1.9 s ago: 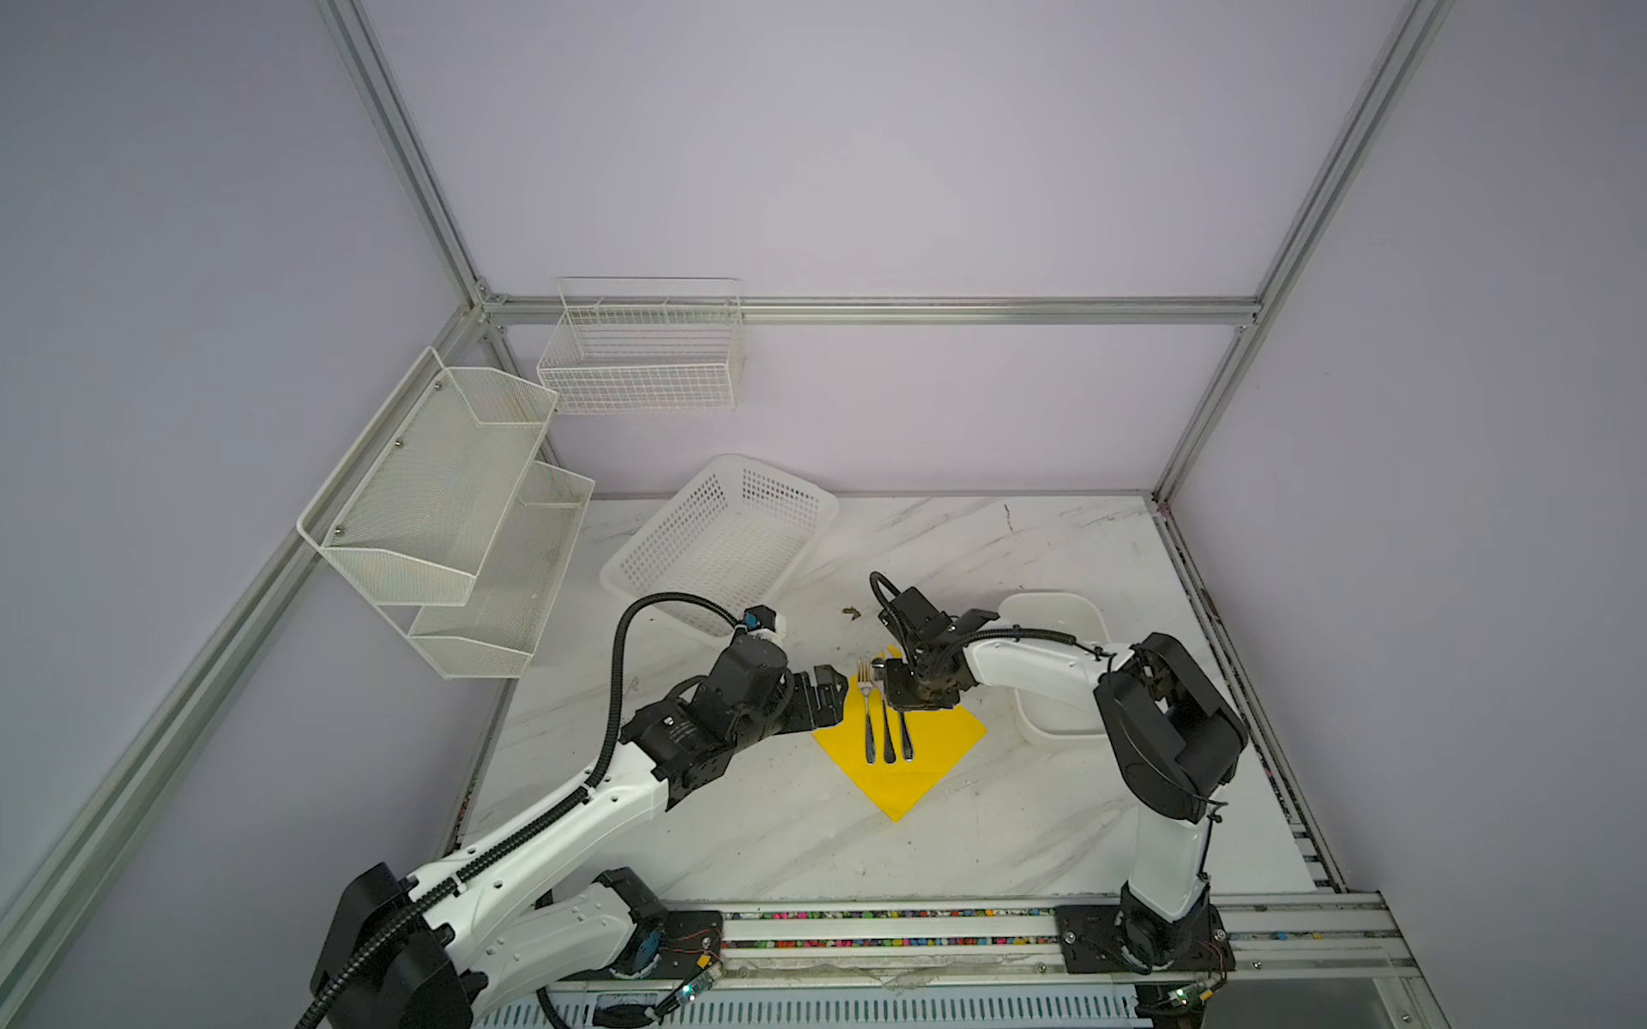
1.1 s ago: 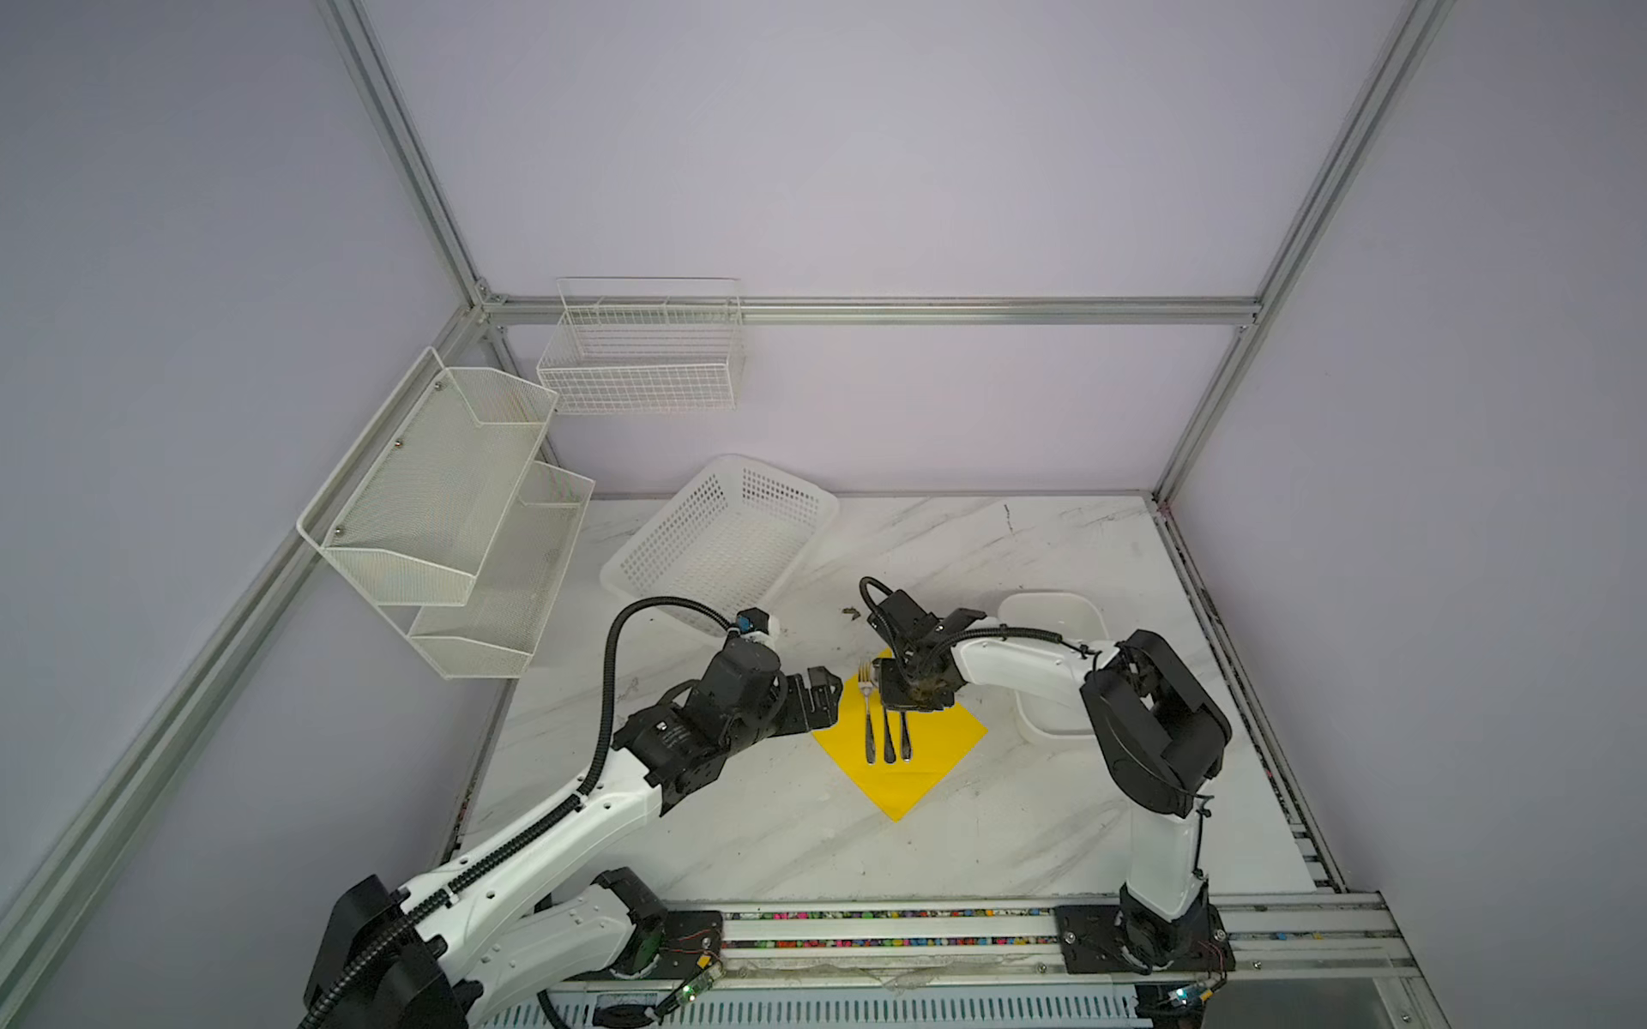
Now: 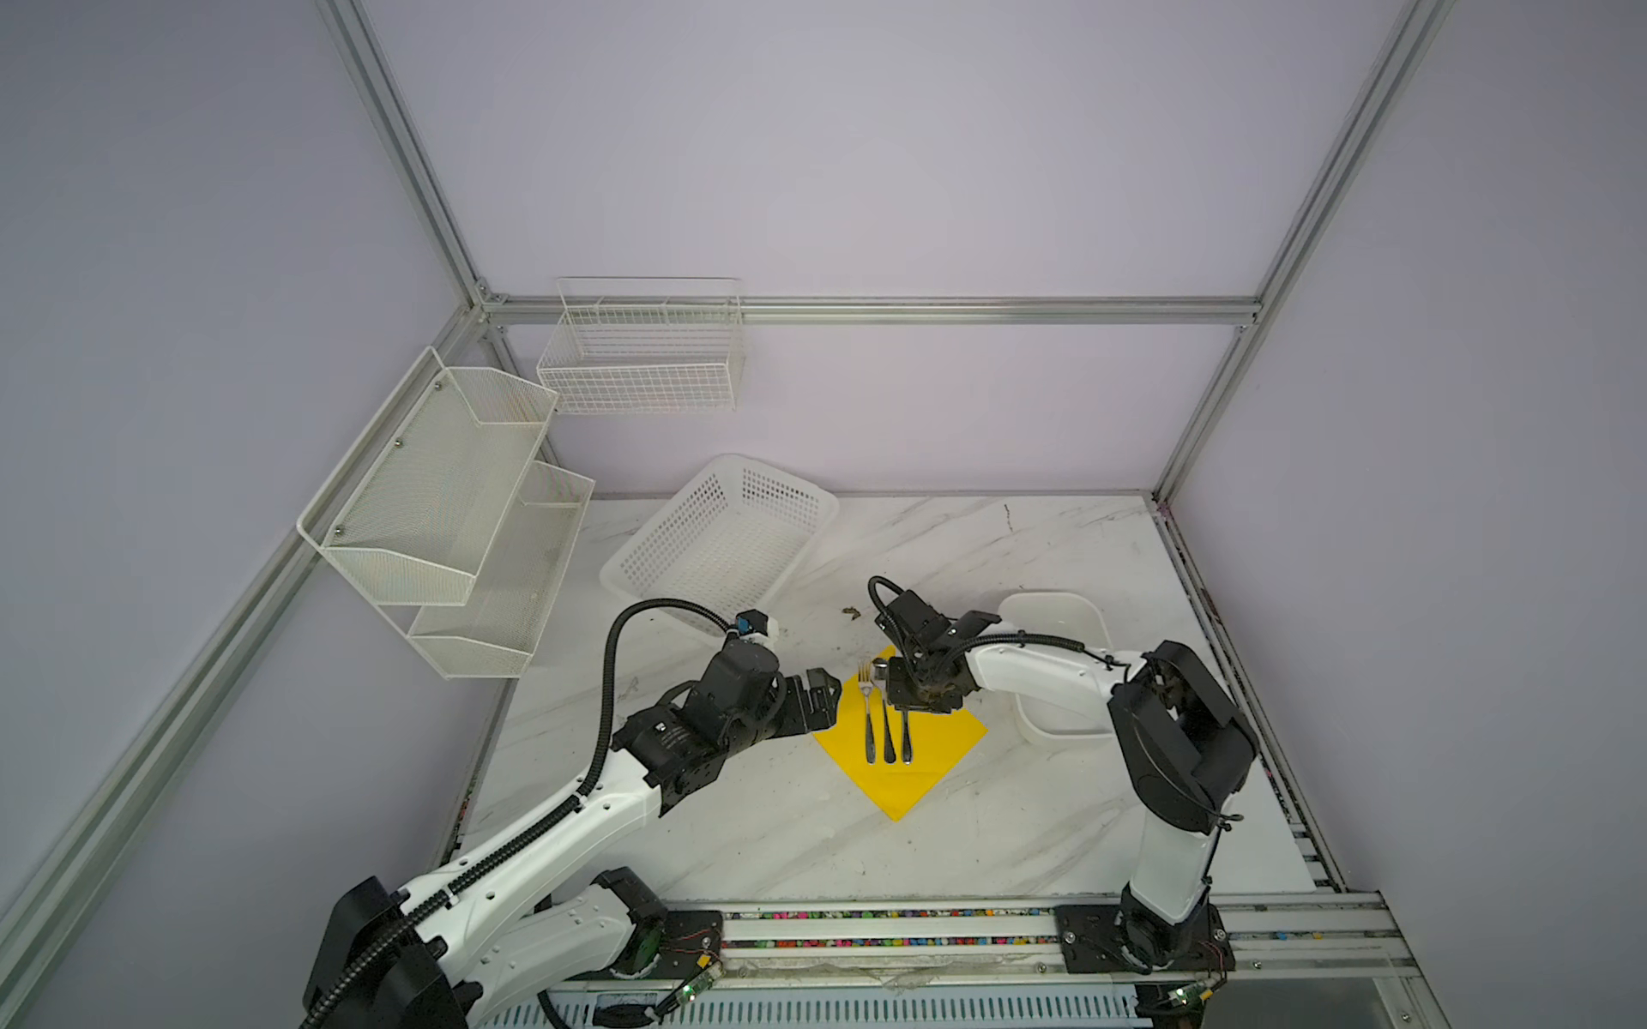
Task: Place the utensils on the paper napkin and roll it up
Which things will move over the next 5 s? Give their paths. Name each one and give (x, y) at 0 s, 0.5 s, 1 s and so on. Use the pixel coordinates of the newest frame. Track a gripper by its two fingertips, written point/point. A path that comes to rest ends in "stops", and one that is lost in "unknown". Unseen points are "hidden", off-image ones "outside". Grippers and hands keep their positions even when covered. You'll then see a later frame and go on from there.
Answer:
robot's left gripper: (778, 698)/(839, 687) (777, 703)/(837, 693) (802, 708)/(857, 696) (809, 727)/(862, 716) (816, 734)/(868, 722) (822, 750)/(873, 739) (818, 749)/(870, 739) (824, 744)/(869, 736) (861, 757)/(874, 754) stops
robot's right gripper: (899, 697)/(917, 698) (921, 636)/(958, 643) (942, 686)/(966, 696) (914, 768)/(932, 780) (894, 802)/(914, 816) (887, 806)/(905, 821) (873, 793)/(893, 809) (887, 737)/(906, 757) (892, 723)/(910, 743) (893, 726)/(910, 745) (904, 731)/(916, 741)

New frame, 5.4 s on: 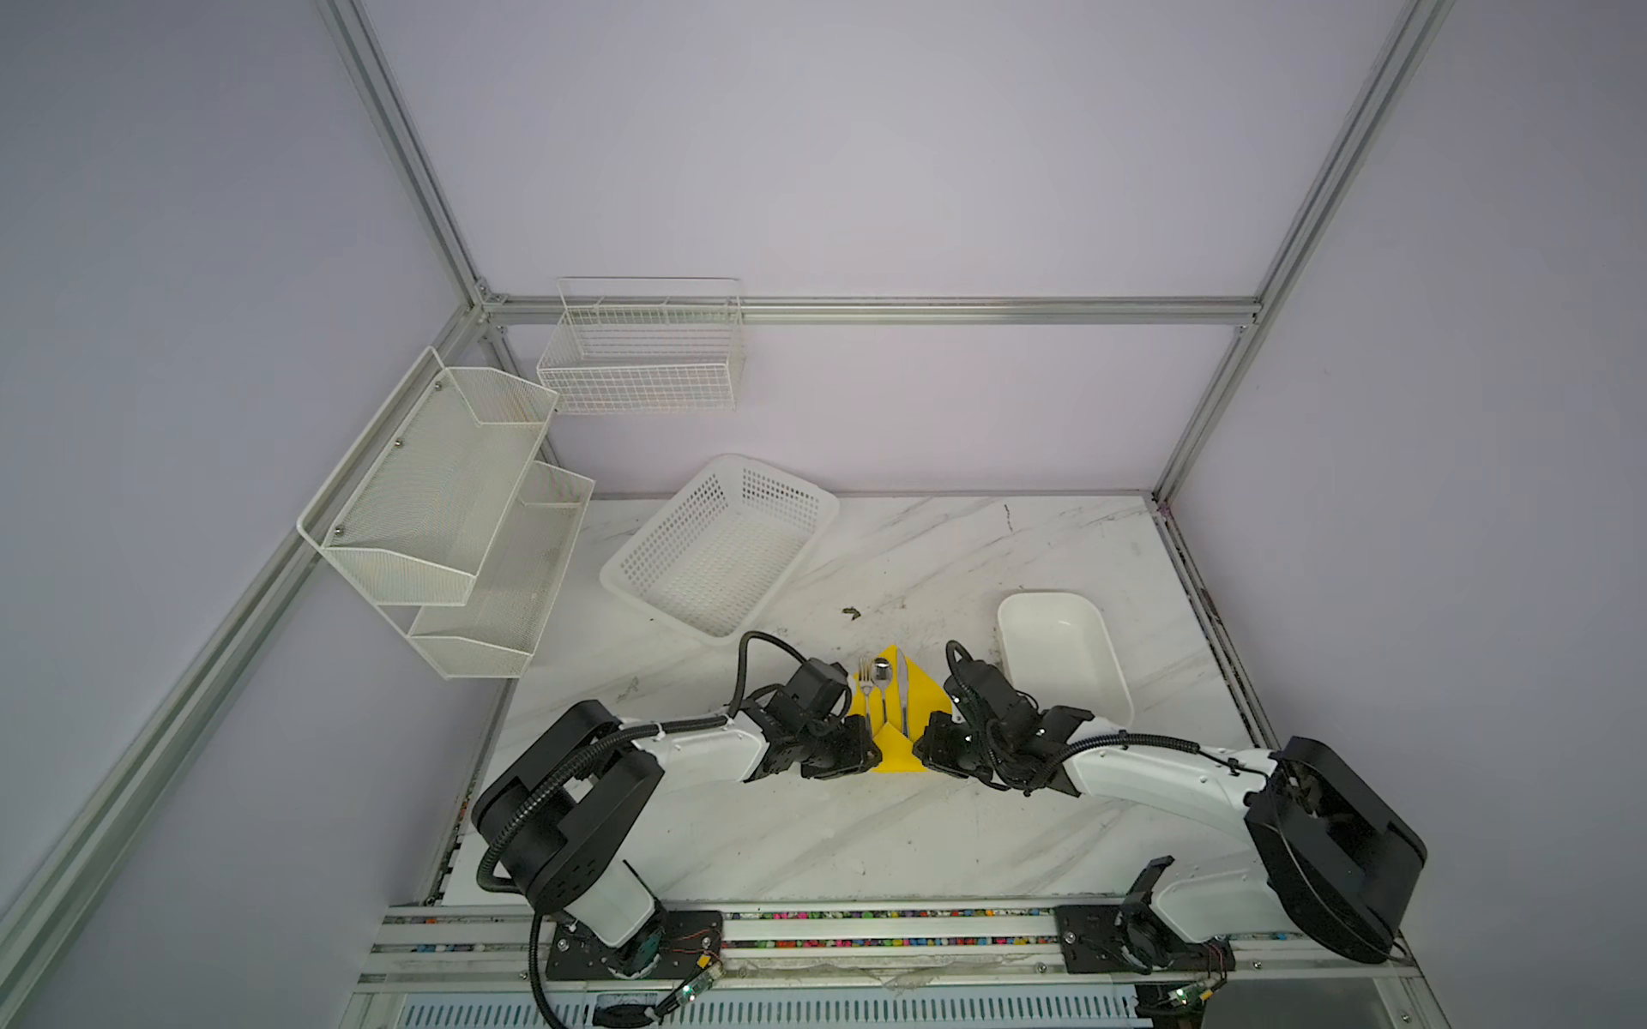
robot's right gripper: (914, 748)/(921, 750) (928, 761)/(935, 763) (898, 752)/(905, 754) (899, 754)/(905, 756) (899, 752)/(905, 754) (900, 751)/(907, 753) (902, 750)/(908, 752) (903, 749)/(910, 751) (942, 716)/(954, 721) (969, 714)/(990, 723) (964, 715)/(987, 723)

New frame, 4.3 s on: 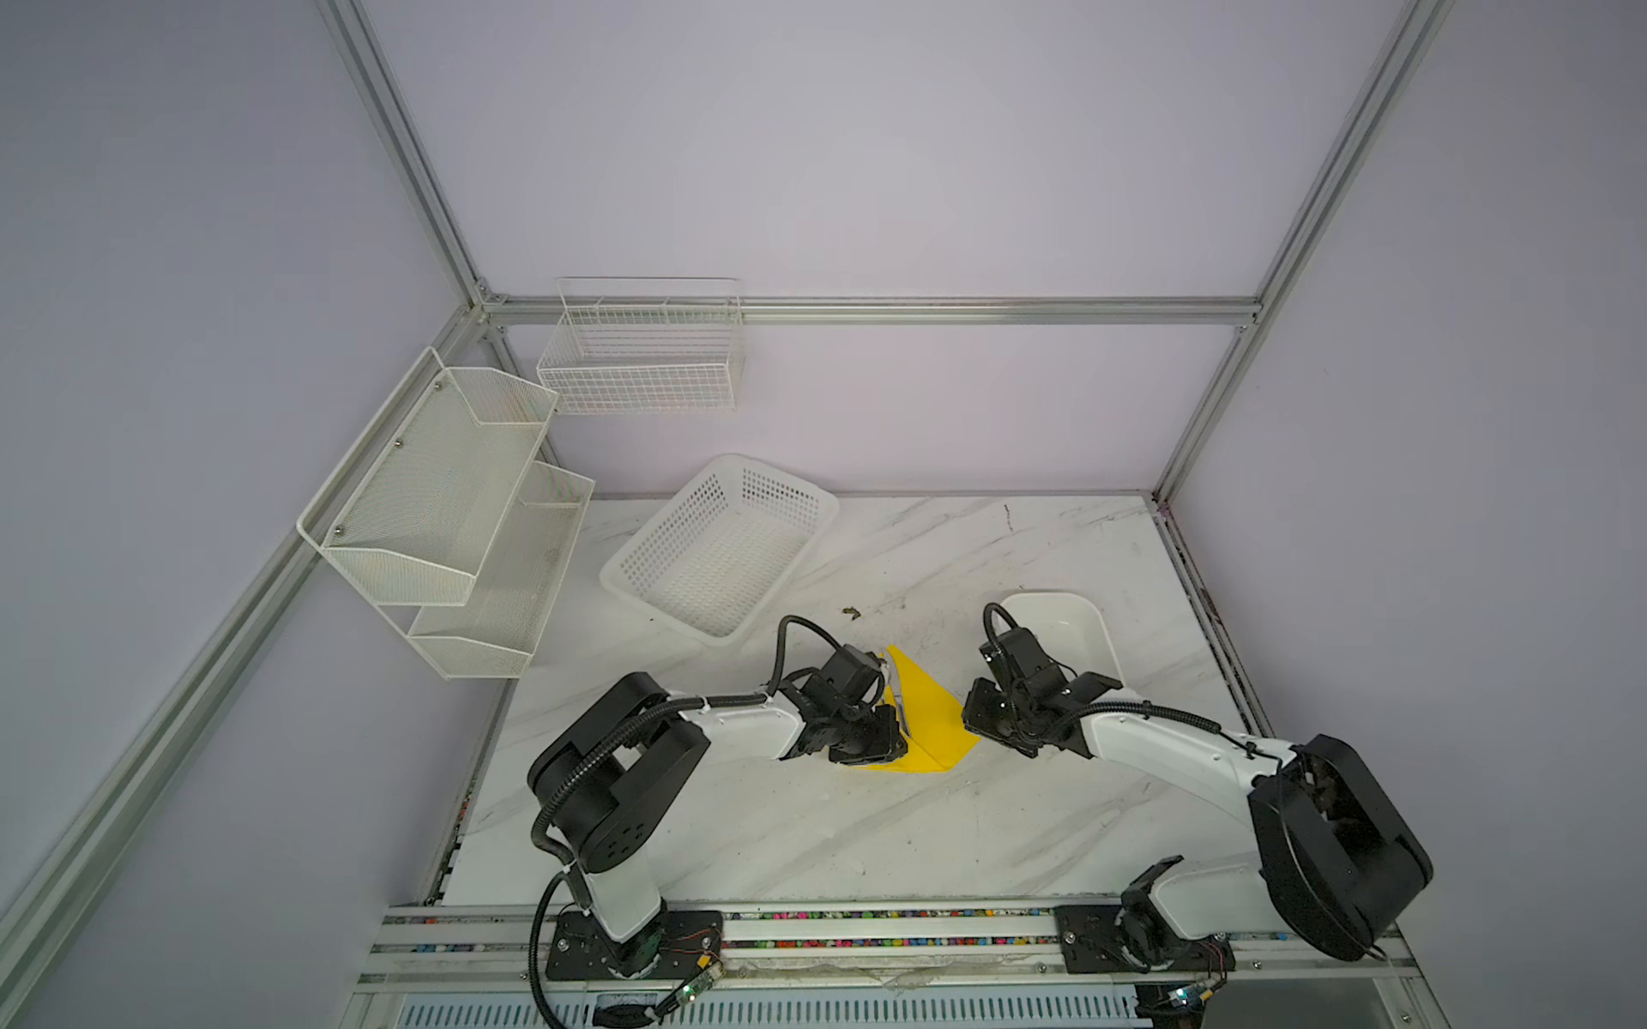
yellow paper napkin: (911, 718) (911, 718) (907, 718) (898, 718) (903, 718) (906, 718) (901, 717) (892, 716) (884, 715) stops
robot's left gripper: (897, 752)/(907, 750) (897, 752)/(907, 750) (897, 752)/(907, 750) (896, 752)/(907, 750) (896, 752)/(907, 750) (897, 751)/(907, 749) (896, 751)/(906, 750) (894, 753)/(904, 752) (893, 750)/(902, 749) (869, 728)/(880, 724) (852, 698)/(881, 681)
robot's right gripper: (965, 712)/(984, 720) (971, 717)/(993, 726) (949, 717)/(969, 724) (932, 730)/(950, 739) (923, 729)/(944, 742) (936, 720)/(943, 724) (933, 720)/(935, 721) (909, 712)/(911, 713) (893, 711)/(901, 714) (878, 714)/(896, 722) (870, 722)/(891, 731)

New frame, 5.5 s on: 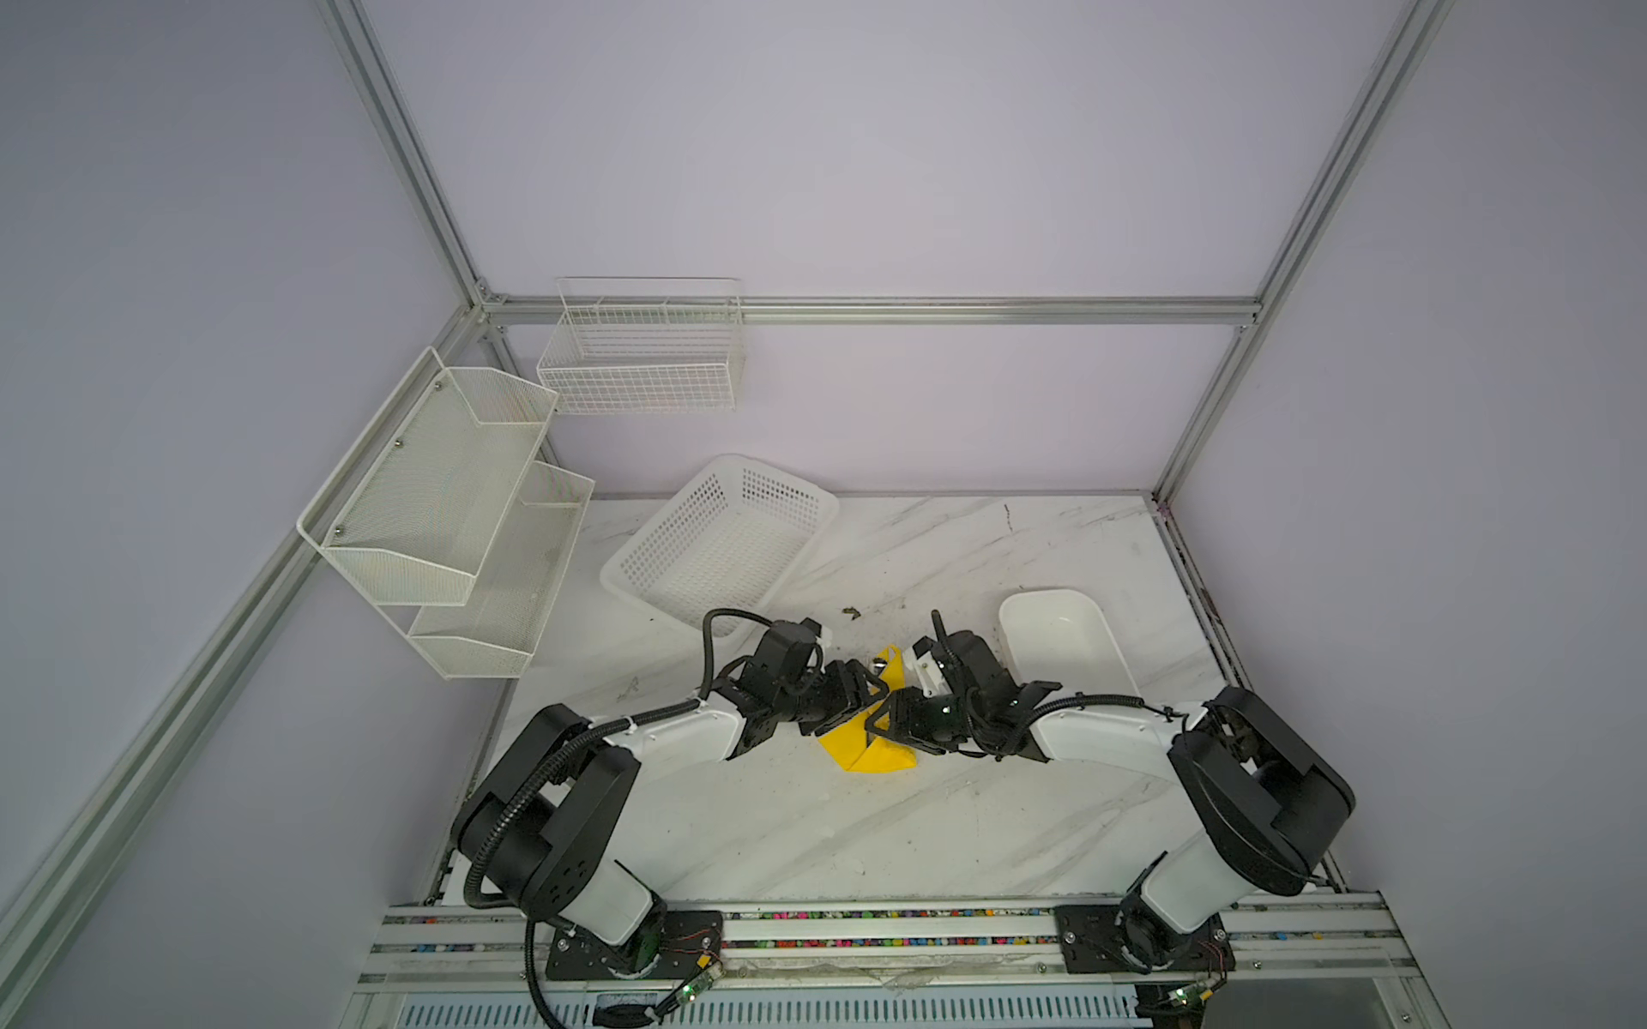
robot's left gripper: (858, 709)/(887, 690) (864, 712)/(873, 707) stops
robot's right gripper: (865, 726)/(889, 734) (868, 726)/(892, 734) (895, 730)/(904, 734) (906, 754)/(910, 756) stops

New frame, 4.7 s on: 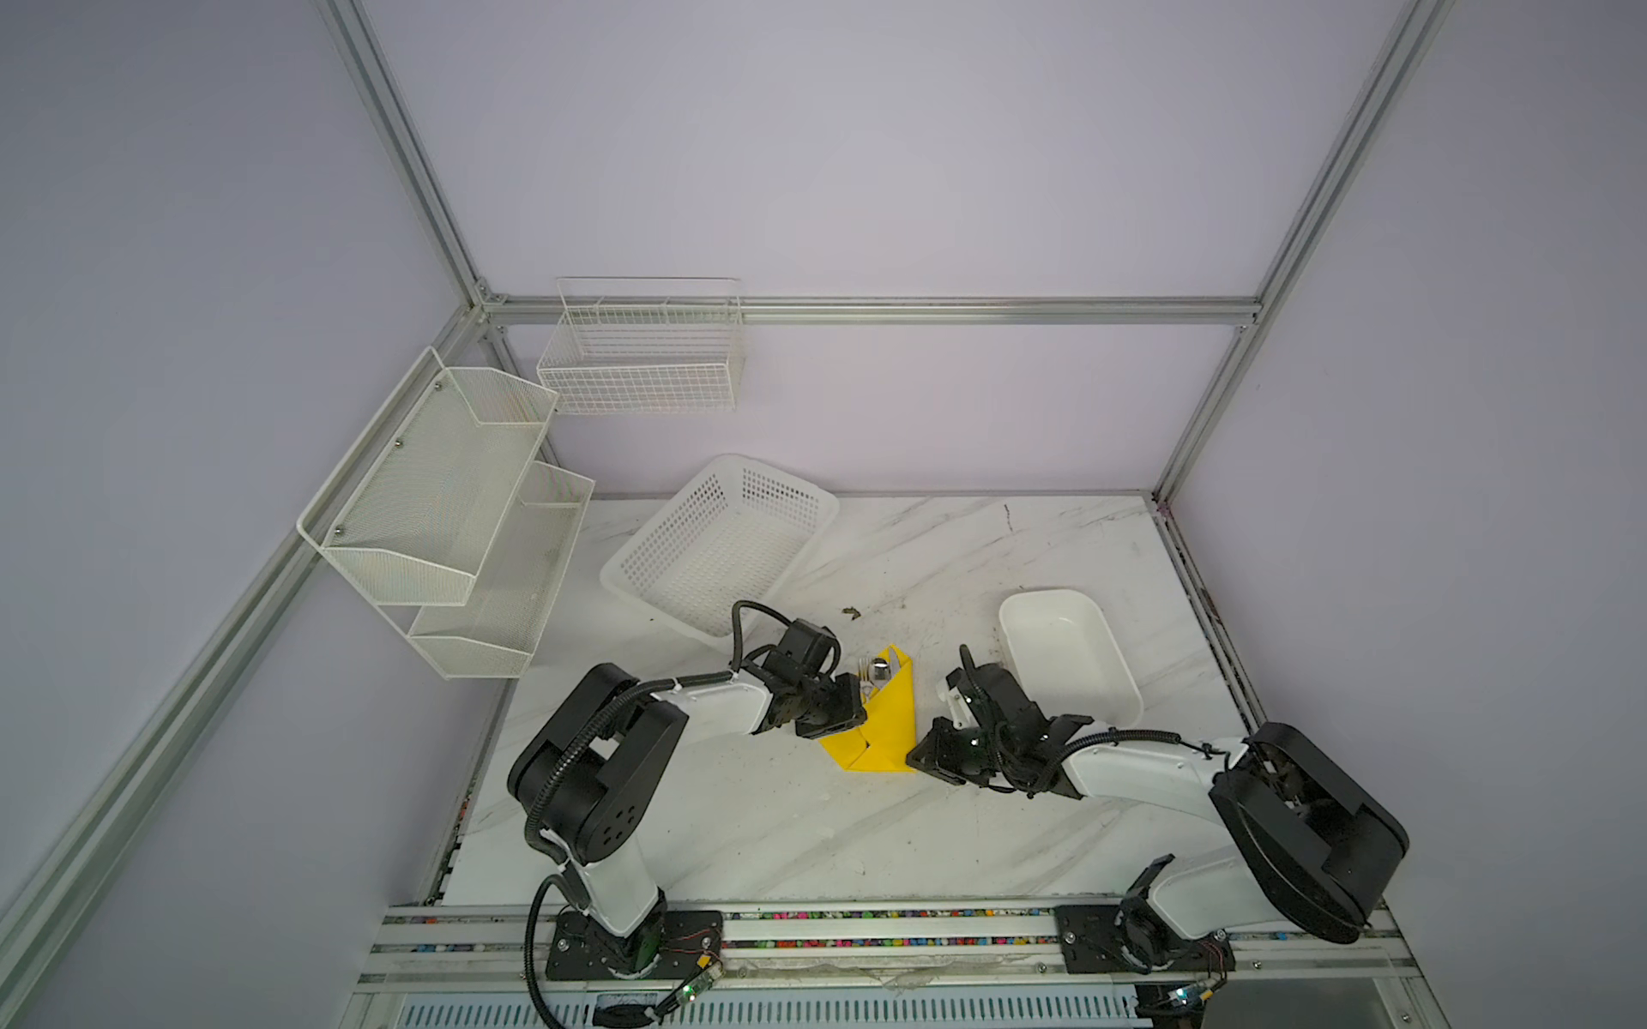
robot's right gripper: (907, 760)/(912, 762) (907, 764)/(911, 766) (907, 763)/(912, 765) (906, 746)/(911, 748) (910, 703)/(915, 705) (904, 688)/(909, 690) (906, 678)/(911, 680) (908, 665)/(913, 667) (912, 655)/(920, 657) (887, 739)/(893, 741) (880, 746)/(885, 748)

